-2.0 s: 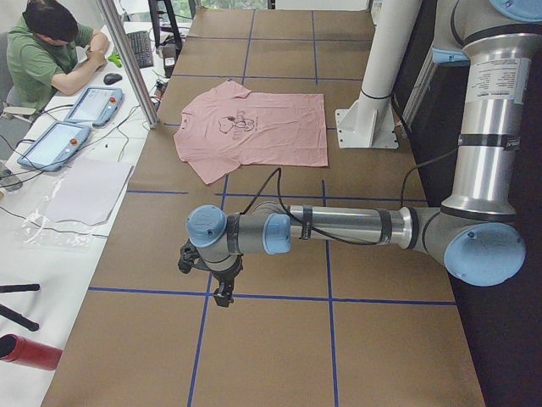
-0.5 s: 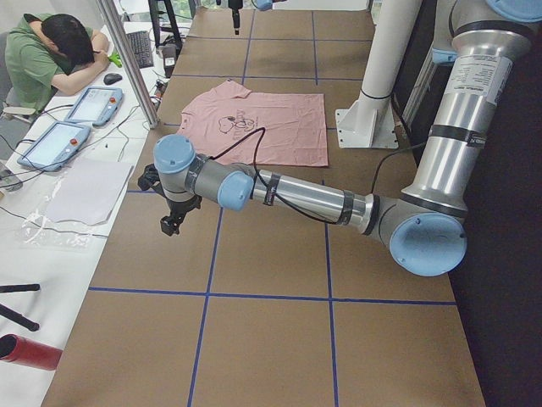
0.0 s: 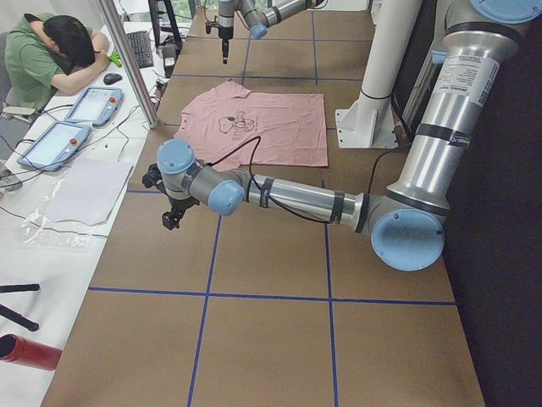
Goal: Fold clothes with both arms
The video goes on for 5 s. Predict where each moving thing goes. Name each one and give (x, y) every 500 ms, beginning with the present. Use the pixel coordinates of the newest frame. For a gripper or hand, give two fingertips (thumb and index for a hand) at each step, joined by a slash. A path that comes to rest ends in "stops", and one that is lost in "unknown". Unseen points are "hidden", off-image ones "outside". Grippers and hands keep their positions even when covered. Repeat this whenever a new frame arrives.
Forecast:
robot's left gripper: (177, 225)/(196, 205) (180, 223)/(196, 201) (181, 223)/(196, 201) (181, 222)/(197, 201) (181, 222)/(197, 200) (181, 222)/(197, 201) (182, 222)/(197, 200) (181, 222)/(197, 200) (181, 221)/(196, 199) (179, 213)/(192, 190) (193, 191)/(198, 170)
robot's right gripper: (225, 65)/(225, 58) (227, 79)/(226, 71) (230, 84)/(229, 76) (230, 85)/(229, 77) (230, 83)/(230, 81) (225, 82)/(225, 82) (227, 92)/(227, 91) (223, 103)/(223, 103) (220, 106)/(219, 102) (217, 107)/(218, 98) (232, 93)/(235, 83)

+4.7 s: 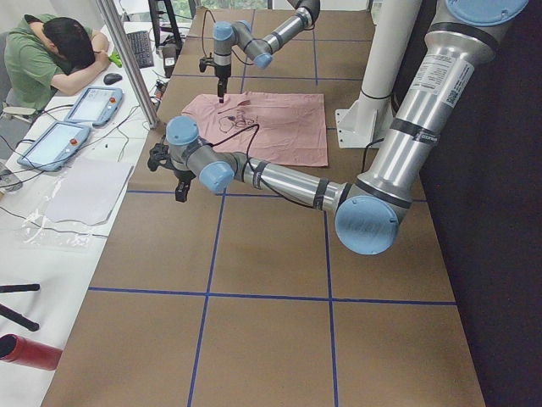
robot's left gripper: (184, 200)/(192, 178) (202, 185)/(205, 166) (207, 184)/(208, 167) (207, 188)/(209, 172) (209, 188)/(211, 172) (209, 184)/(210, 176) (208, 172)/(208, 172) (209, 143)/(209, 143) (215, 134)/(215, 133) (219, 131)/(218, 120) (239, 134)/(238, 117)
robot's right gripper: (221, 104)/(224, 94) (240, 83)/(244, 73) (243, 78)/(246, 68) (243, 78)/(246, 68) (243, 79)/(246, 68) (243, 79)/(246, 69) (243, 79)/(246, 69) (244, 79)/(246, 69) (246, 81)/(248, 71) (248, 83)/(250, 72) (259, 79)/(262, 69)

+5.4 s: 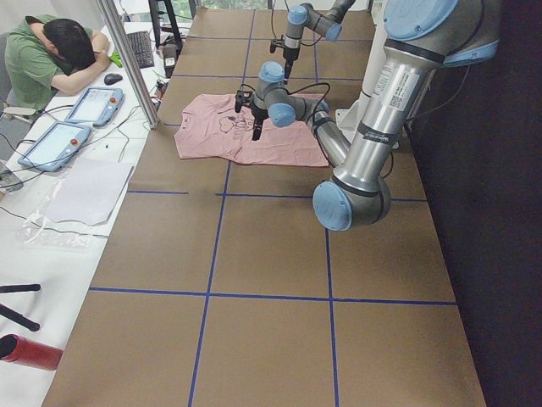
robot's left gripper: (253, 140)/(255, 123) (257, 146)/(260, 129) (257, 145)/(260, 128) (258, 144)/(260, 126) (258, 143)/(261, 126) (258, 143)/(261, 125) (258, 143)/(260, 126) (284, 152)/(280, 135) (325, 158)/(317, 144) (334, 162)/(325, 149) (334, 167)/(325, 154)
robot's right gripper: (284, 84)/(287, 75) (310, 98)/(312, 89) (317, 101)/(319, 91) (318, 101)/(320, 91) (320, 100)/(321, 93) (320, 99)/(321, 96) (320, 97)/(320, 96) stops

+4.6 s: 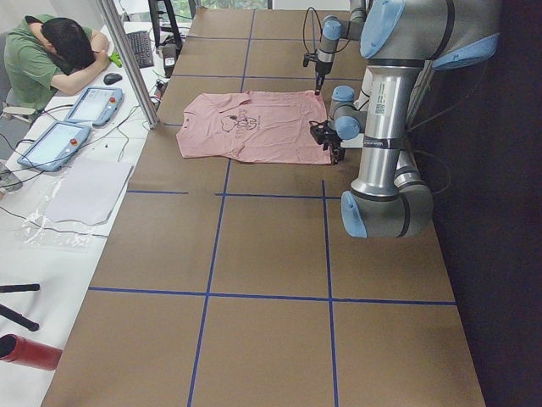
pink printed T-shirt: (255, 127) (255, 127) (255, 127) (255, 127) (255, 126) (254, 125) (256, 125) (263, 127) (268, 128) (257, 130) (248, 131)
robot's left gripper: (334, 164)/(325, 150) (334, 168)/(325, 155) (330, 168)/(322, 156) (329, 168)/(322, 158) (328, 165)/(324, 160) (326, 159)/(326, 159) (330, 148)/(330, 148) (346, 127)/(346, 127) (338, 122)/(338, 122) (290, 125)/(290, 125) (246, 139)/(246, 139)
robot's right gripper: (317, 95)/(317, 95) (316, 95)/(316, 95) (316, 95)/(316, 95) (315, 94)/(315, 94) (315, 94)/(315, 94) (315, 93)/(315, 93) (318, 87)/(318, 87) (331, 77)/(331, 77) (318, 75)/(318, 75) (277, 76)/(277, 76) (241, 82)/(241, 82)

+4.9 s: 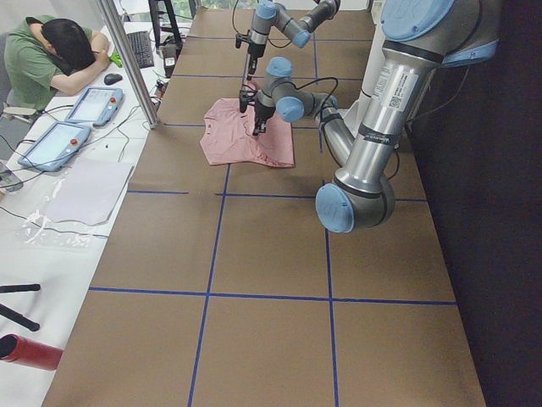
hand on the left: (91, 53)/(97, 51) (91, 53)/(97, 51) (91, 53)/(97, 51) (91, 53)/(97, 51) (91, 53)/(97, 51) (91, 54)/(96, 51) (91, 54)/(96, 51) (91, 49)/(97, 48) (92, 39)/(100, 43) (71, 37)/(74, 37) (47, 35)/(45, 31)
robot's left gripper: (255, 135)/(255, 135) (225, 155)/(225, 155) (216, 164)/(216, 164) (210, 163)/(210, 162) (209, 160)/(209, 159) (209, 164)/(209, 155) (211, 159)/(210, 141) (214, 152)/(213, 134) stops
robot's right gripper: (248, 80)/(248, 80) (224, 89)/(224, 89) (216, 92)/(216, 92) (214, 93)/(214, 92) (214, 93)/(214, 93) (216, 95)/(216, 89) (233, 89)/(234, 81) (257, 93)/(260, 84) (260, 97)/(263, 87) (262, 98)/(265, 88) (264, 99)/(266, 90)

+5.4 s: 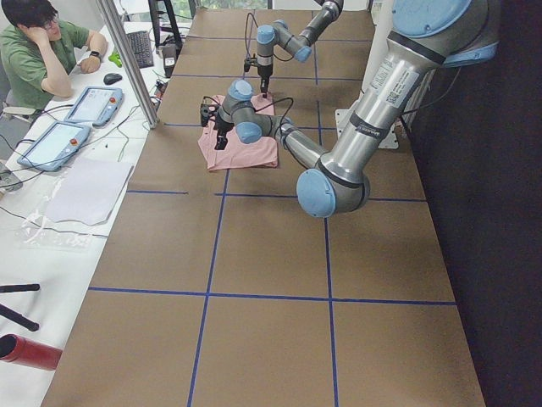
pink printed T-shirt: (240, 132) (245, 129) (250, 125) (256, 121) (264, 118) (271, 116) (277, 113) stops
robot's left gripper: (217, 149)/(216, 131) (217, 148)/(216, 130) (217, 147)/(216, 129) (217, 147)/(216, 129) (219, 147)/(218, 129) (232, 146)/(230, 128) (275, 147)/(266, 132) (290, 152)/(280, 139) (288, 155)/(278, 144) (285, 154)/(279, 147) (281, 150)/(281, 150)
robot's right gripper: (265, 98)/(266, 95) (267, 95)/(268, 95) (276, 90)/(276, 89) (293, 90)/(293, 90) (324, 90)/(324, 90) (325, 93)/(325, 86) (302, 86)/(305, 79) (294, 83)/(298, 76) stops

